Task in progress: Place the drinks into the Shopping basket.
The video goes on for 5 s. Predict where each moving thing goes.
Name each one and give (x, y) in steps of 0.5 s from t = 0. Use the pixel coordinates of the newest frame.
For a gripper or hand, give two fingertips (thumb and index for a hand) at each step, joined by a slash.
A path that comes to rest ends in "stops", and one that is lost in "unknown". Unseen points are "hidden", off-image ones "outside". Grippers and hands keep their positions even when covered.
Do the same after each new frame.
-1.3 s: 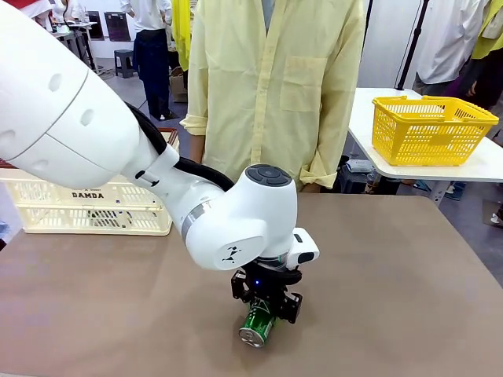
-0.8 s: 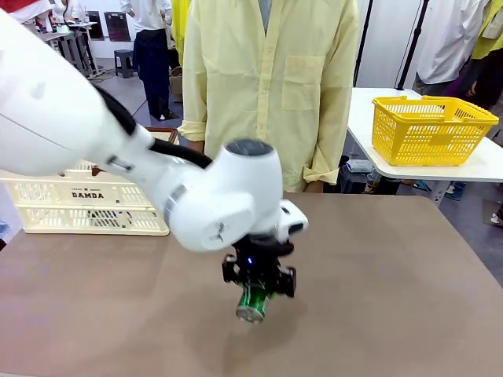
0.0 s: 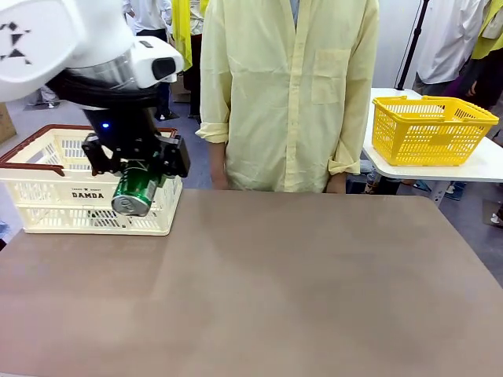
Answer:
green drink can: (138, 187) (104, 146) (106, 128) (117, 126) (128, 145) (131, 170) (133, 185) (134, 189) stops
human hand on the right: (325, 199)/(330, 212) (332, 199)/(337, 213) (332, 200)/(336, 213) (326, 200)/(330, 214) (321, 200)/(326, 213) (318, 198)/(322, 211) stops
robot's left gripper: (165, 188)/(141, 187) (159, 183)/(135, 182) (115, 128)/(97, 129) (138, 134)/(123, 134) (145, 149)/(130, 149) (145, 173)/(131, 173) (148, 186)/(135, 187) (152, 184)/(133, 186) (155, 167)/(127, 169) (118, 91)/(85, 97) (23, 105)/(21, 134)

